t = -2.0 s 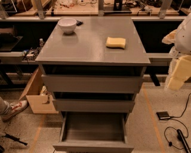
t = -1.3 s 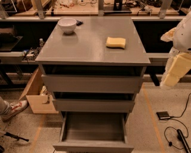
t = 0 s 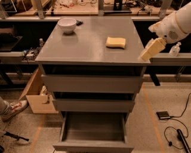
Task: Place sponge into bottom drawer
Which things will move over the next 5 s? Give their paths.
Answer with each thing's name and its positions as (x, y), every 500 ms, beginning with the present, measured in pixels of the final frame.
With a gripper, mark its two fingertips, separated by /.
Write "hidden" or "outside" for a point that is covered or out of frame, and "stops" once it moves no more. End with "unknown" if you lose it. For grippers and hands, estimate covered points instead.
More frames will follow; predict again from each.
robot gripper with yellow fingers: (141, 59)/(142, 53) (128, 53)/(130, 47) (119, 50)/(121, 44) (113, 48)/(115, 43) (110, 47)/(113, 41) (108, 47)/(111, 40) (108, 47)/(110, 40) (108, 48)/(110, 40) (109, 47)/(111, 41) (110, 46)/(112, 41) (112, 48)/(114, 43)

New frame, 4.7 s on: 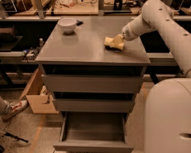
yellow sponge: (114, 44) (117, 46) (120, 54) (119, 66) (119, 70) (117, 81) (113, 93) (109, 104) (104, 111) (104, 112) (101, 115)
robot gripper with yellow fingers: (110, 46)/(112, 41) (113, 49)/(114, 44) (116, 58)/(117, 52) (116, 70)/(117, 64) (116, 74)/(117, 68) (114, 85)/(114, 79) (110, 97)/(111, 91) (106, 107)/(107, 102) (101, 114)/(102, 109) (100, 115)/(101, 110) (97, 118)/(99, 113)

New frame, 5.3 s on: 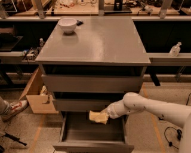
yellow sponge: (98, 117) (96, 121) (94, 125) (91, 125) (90, 126) (87, 127) (85, 128) (84, 128) (84, 128) (85, 128) (86, 130)
robot gripper with yellow fingers: (95, 120)/(97, 115) (93, 124)/(95, 120) (91, 128)/(93, 123) (88, 128)/(90, 123) (87, 129)/(89, 124) (84, 130)/(86, 125) (82, 131)/(84, 126) (81, 131)/(82, 126) (81, 131)/(82, 126) (81, 131)/(83, 125) (79, 133)/(82, 126)

